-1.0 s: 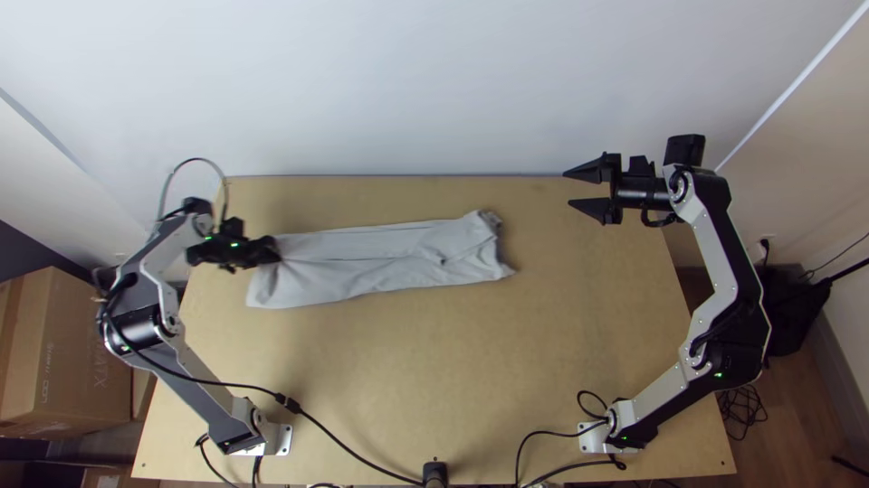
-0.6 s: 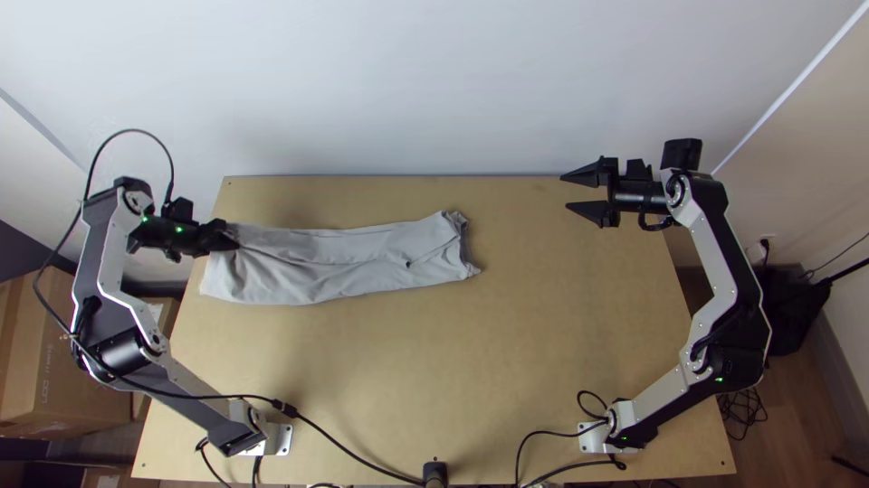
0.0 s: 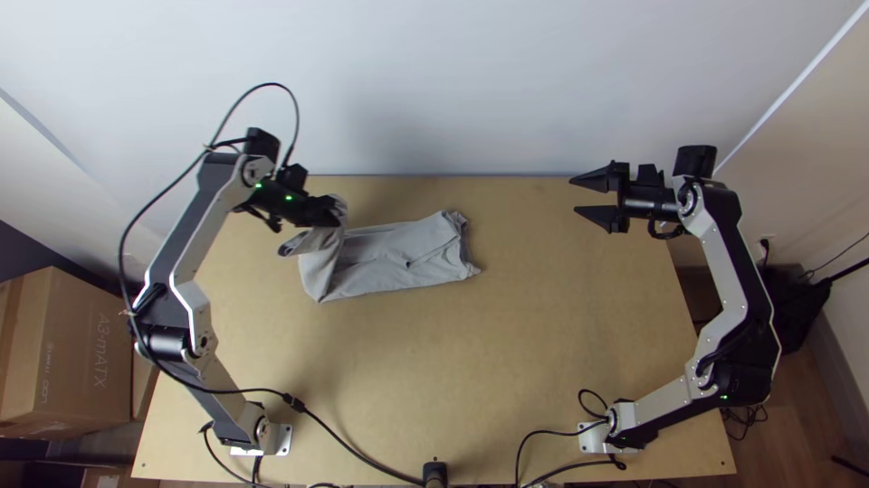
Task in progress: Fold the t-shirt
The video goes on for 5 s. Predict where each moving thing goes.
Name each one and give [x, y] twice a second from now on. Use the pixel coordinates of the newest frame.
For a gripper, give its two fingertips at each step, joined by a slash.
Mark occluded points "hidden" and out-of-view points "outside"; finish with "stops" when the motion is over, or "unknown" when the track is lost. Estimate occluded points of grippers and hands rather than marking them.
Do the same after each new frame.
light grey t-shirt: [384, 255] [401, 255] [409, 256] [410, 257] [409, 255] [409, 255] [409, 254] [409, 252] [410, 250] [418, 249] [426, 247]
robot's left gripper: [325, 230]/[353, 224] [380, 231]/[410, 226] [428, 239]/[458, 238] [447, 213]/[478, 210] [349, 144]/[382, 132] [279, 133]/[311, 114] [249, 134]/[281, 113] [246, 139]/[277, 117] [246, 139]/[278, 117] [234, 140]/[265, 117] [221, 140]/[252, 115]
robot's right gripper: [566, 178]/[572, 208] [571, 195]/[577, 225] [570, 217]/[577, 246] [518, 248]/[534, 269] [465, 228]/[488, 242] [449, 226]/[472, 237] [443, 212]/[467, 223] [447, 210]/[469, 223] [463, 219]/[485, 234] [439, 253]/[462, 263] [450, 247]/[472, 259]

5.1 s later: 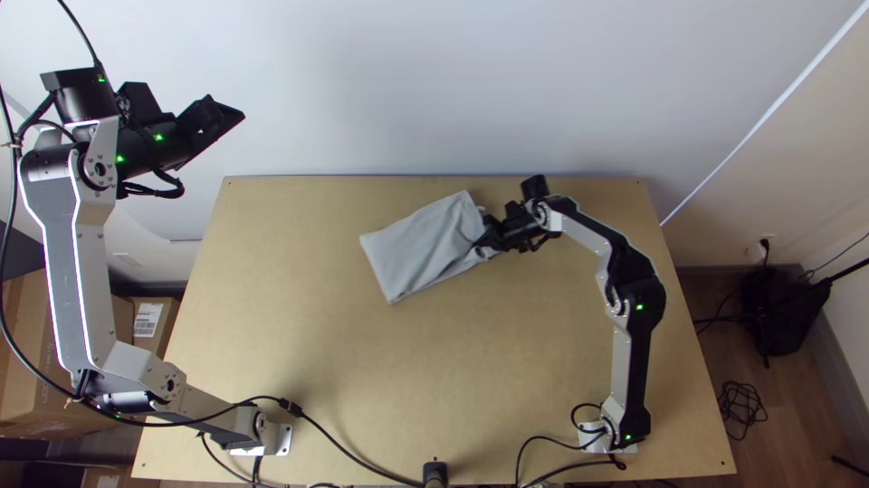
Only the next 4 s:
light grey t-shirt: [428, 247] [520, 234] [615, 221] [618, 232] stops
robot's left gripper: [220, 139]/[251, 115] [222, 139]/[254, 115] [229, 141]/[259, 118] [228, 143]/[259, 120] [222, 145]/[252, 121] [158, 138]/[194, 116] [115, 183]/[164, 171] [155, 271]/[203, 263] [211, 292]/[252, 286]
robot's right gripper: [464, 238]/[485, 252] [555, 211]/[569, 232] [644, 234]/[655, 262] [637, 243]/[652, 271] [705, 235]/[731, 263] [708, 128]/[765, 138] [732, 161]/[810, 161] [654, 281]/[710, 275] [588, 286]/[628, 282]

